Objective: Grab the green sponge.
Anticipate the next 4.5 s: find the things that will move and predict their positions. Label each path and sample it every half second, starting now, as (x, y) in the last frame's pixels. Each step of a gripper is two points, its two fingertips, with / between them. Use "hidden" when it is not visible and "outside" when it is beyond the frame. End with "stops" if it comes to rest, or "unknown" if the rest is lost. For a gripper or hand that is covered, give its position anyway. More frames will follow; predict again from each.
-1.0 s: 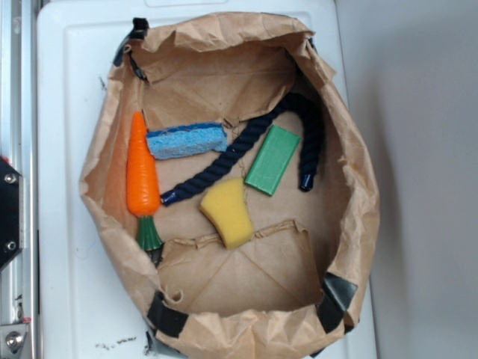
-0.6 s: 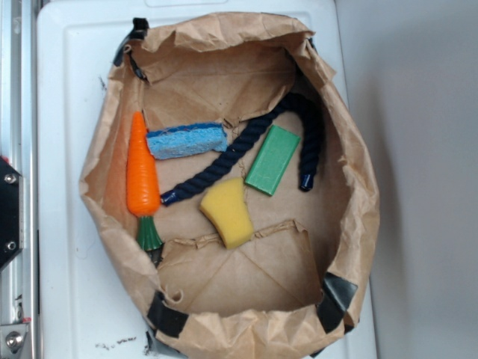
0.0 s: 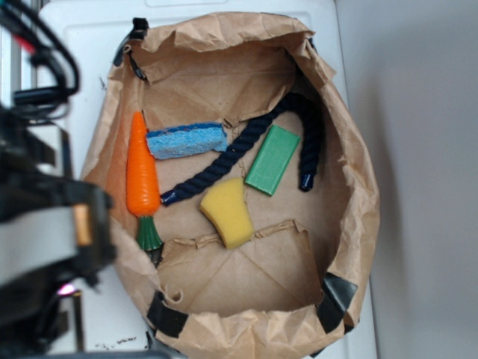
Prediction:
yellow sponge: (228, 212) (228, 212) (228, 212) hidden hidden hidden hidden hidden hidden (240, 209)
black robot gripper: outside (120, 218)/(195, 177) (144, 207)/(218, 165) (209, 208)/(278, 169) (224, 213)/(288, 178) (218, 218)/(279, 185) (213, 223)/(271, 193) (205, 224)/(252, 201) (212, 221)/(246, 204) (227, 219)/(258, 203)

